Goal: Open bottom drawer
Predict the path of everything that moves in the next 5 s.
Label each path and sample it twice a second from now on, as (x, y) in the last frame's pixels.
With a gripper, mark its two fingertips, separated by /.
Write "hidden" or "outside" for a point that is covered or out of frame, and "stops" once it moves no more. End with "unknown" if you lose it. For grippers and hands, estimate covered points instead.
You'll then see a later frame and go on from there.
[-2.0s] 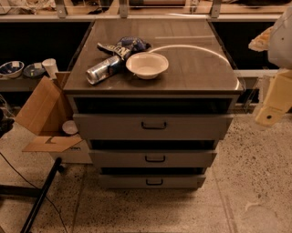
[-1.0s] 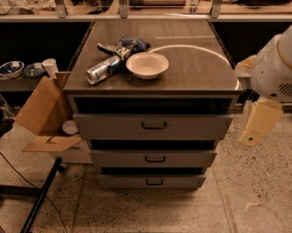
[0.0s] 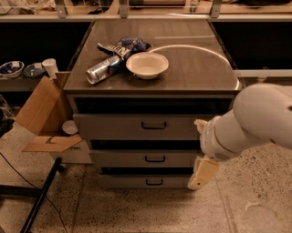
robot gripper with yellow fingers: (195, 122)/(192, 187) (191, 134)/(186, 195) (187, 141)/(181, 198) (179, 144)/(176, 199) (171, 150)/(169, 200) (163, 161)/(159, 206) (154, 172)/(149, 213) (151, 175)/(144, 214) (149, 175)/(141, 213) (150, 174)/(141, 212) (151, 172)/(143, 210)

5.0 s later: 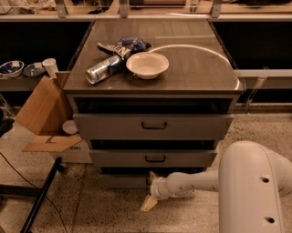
robot gripper with yellow fingers: (151, 172)/(143, 210) (155, 173)/(148, 210) (161, 174)/(154, 210) (164, 172)/(159, 208) (167, 169)/(163, 206) (167, 168)/(164, 202) (167, 167)/(165, 199) (167, 168)/(165, 200) (167, 169)/(166, 201) (168, 170)/(166, 203) (168, 171)/(168, 205)

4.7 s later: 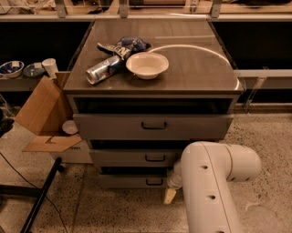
grey drawer with black handle: (152, 178) (152, 179) (152, 180) (152, 182) (152, 185) (152, 186) (152, 189) (152, 191) (152, 195) (152, 199) (152, 201)
robot gripper with yellow fingers: (168, 170)/(167, 203) (169, 172)/(168, 205) (169, 174)/(170, 208) (170, 178)/(171, 212) (172, 182)/(172, 216) (172, 183)/(173, 218) (173, 188)/(175, 223) (175, 191)/(175, 224) (176, 196)/(176, 224) (177, 201)/(177, 225) (178, 203)/(177, 228)

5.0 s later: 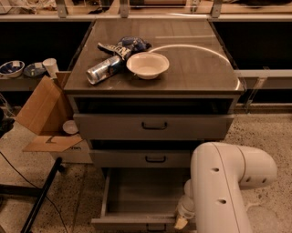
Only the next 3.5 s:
robot gripper with yellow fingers: (178, 203)/(177, 228) (179, 205)/(178, 230) (179, 207)/(178, 231) (183, 208)/(183, 231) (188, 209)/(188, 231) (190, 209)/(192, 231) (190, 205)/(192, 231) (189, 201)/(192, 231)

